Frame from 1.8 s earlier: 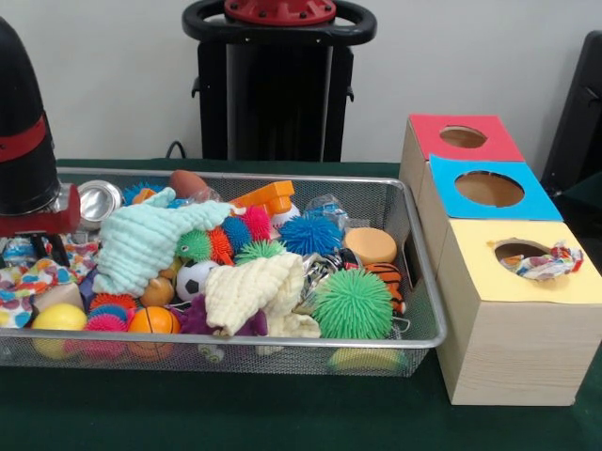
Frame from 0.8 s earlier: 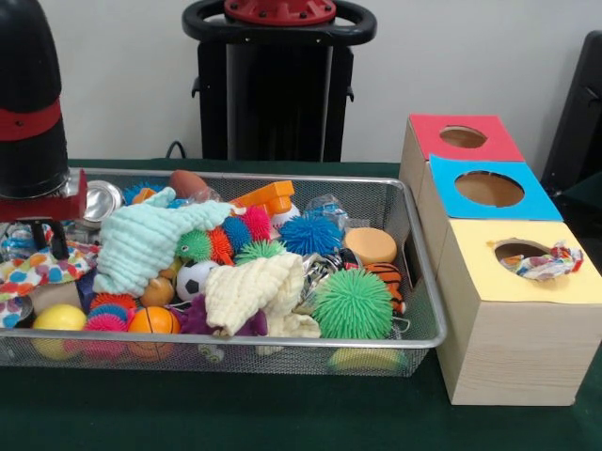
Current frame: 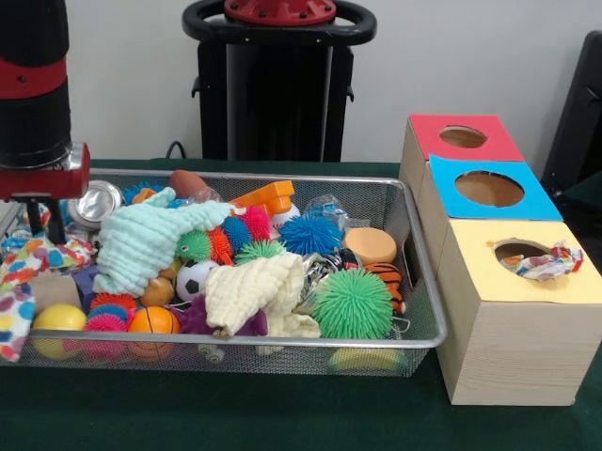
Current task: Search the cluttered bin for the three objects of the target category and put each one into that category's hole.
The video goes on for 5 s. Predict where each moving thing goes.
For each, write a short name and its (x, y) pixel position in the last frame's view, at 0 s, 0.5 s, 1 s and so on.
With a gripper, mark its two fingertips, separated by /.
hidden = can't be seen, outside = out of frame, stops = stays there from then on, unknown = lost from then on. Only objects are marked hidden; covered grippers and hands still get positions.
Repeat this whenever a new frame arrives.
crumpled polka-dot paper: (36, 271) (31, 305) (31, 308) (31, 308) (29, 309) (28, 304) (30, 291) (32, 292) (31, 302) (62, 269) (89, 232)
gripper: (47, 247)/(47, 247) (70, 231)/(28, 233) (84, 229)/(42, 230) (105, 253)/(64, 255) (87, 288)/(45, 291) (47, 307)/(3, 308) (22, 314)/outside (9, 308)/(9, 308) (34, 298)/(34, 298) (79, 247)/(79, 247) (106, 200)/(106, 200)

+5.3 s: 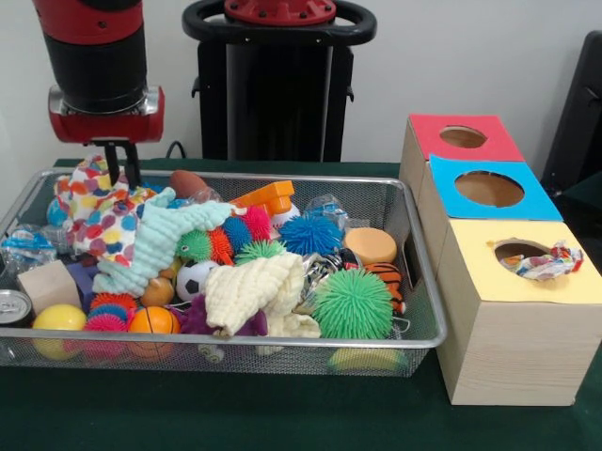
crumpled polka-dot paper: (105, 210) (133, 210) (180, 214) (217, 209) (235, 194) (252, 176) (286, 160) (328, 153) (367, 167) (387, 209) (386, 237)
gripper: (124, 187)/(124, 187) (161, 198)/(161, 198) (210, 202)/(210, 202) (245, 193)/(245, 193) (257, 170)/(257, 170) (270, 148)/(270, 148) (301, 131)/(301, 131) (348, 119)/(348, 119) (391, 138)/(391, 138) (408, 183)/(408, 183) (409, 211)/(409, 211)

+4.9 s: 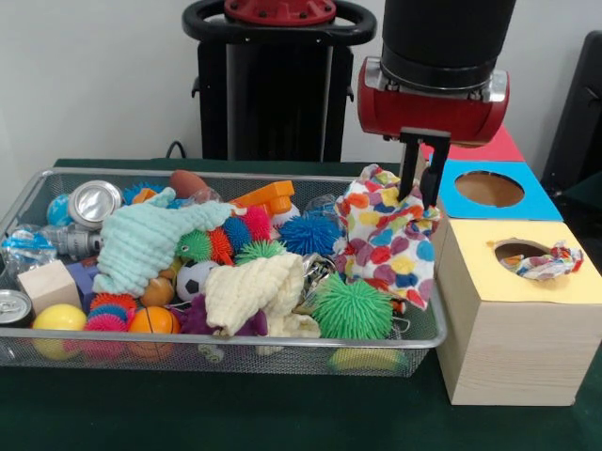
crumpled polka-dot paper: (388, 232) (391, 236) (420, 216) (450, 193) (469, 183) (463, 208) (463, 238) (487, 250) (501, 241) (501, 231) (499, 228)
gripper: (408, 205)/(408, 205) (401, 211)/(401, 211) (426, 193)/(426, 193) (481, 164)/(481, 164) (498, 148)/(498, 148) (492, 176)/(492, 176) (485, 210)/(485, 210) (515, 226)/(515, 226) (527, 212)/(527, 212) (524, 202)/(524, 202) (521, 199)/(521, 199)

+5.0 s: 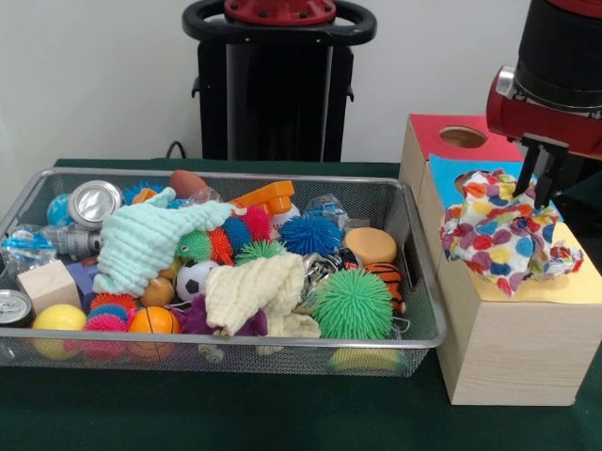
crumpled polka-dot paper: (499, 228) (501, 222) (495, 214) (492, 210) (493, 210) (496, 222) (498, 238) (494, 243) stops
gripper: (522, 198)/(522, 198) (523, 192)/(523, 192) (517, 208)/(517, 208) (515, 215)/(515, 215) (516, 216)/(516, 216) (520, 222)/(520, 222) (527, 275)/(527, 275) (518, 277)/(518, 277) stops

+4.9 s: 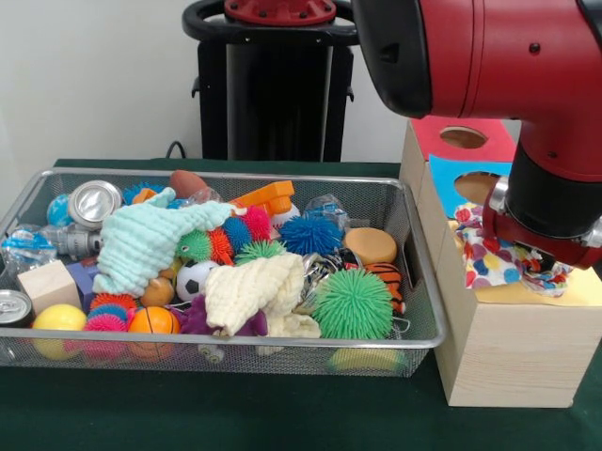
crumpled polka-dot paper: (495, 247) (495, 247) (493, 246) (488, 246) (483, 256) (480, 263) stops
gripper: (518, 281)/(518, 281) (518, 281)/(518, 281) (517, 280)/(517, 280) (514, 276)/(512, 275) (513, 256)/(508, 254) (496, 227)/(488, 225) (463, 226)/(463, 226) (465, 238)/(426, 223) (457, 245)/(412, 228) (442, 254)/(397, 237) (443, 259)/(399, 243)

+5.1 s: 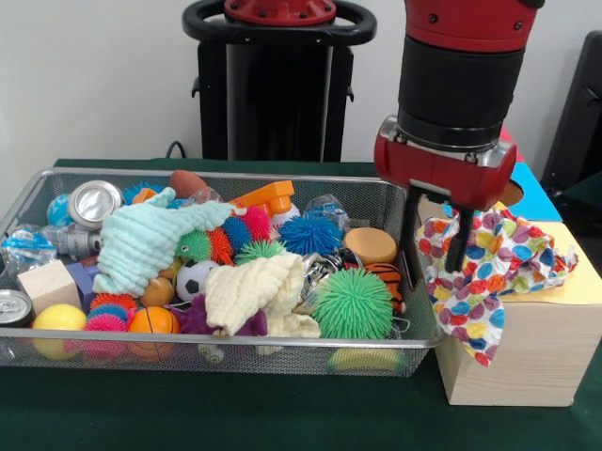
crumpled polka-dot paper: (480, 266) (480, 266) (480, 266) (490, 262) (502, 256) (519, 249) (527, 247) (528, 251) (532, 264) (540, 269) (542, 270)
gripper: (443, 258)/(400, 242) (418, 265)/(418, 265) (415, 266)/(415, 266) (423, 253)/(423, 253) (441, 244)/(441, 244) (477, 247)/(477, 247) (487, 246)/(487, 246) (487, 249)/(487, 249) (499, 267)/(499, 267) (512, 274)/(512, 274) (515, 274)/(515, 274)

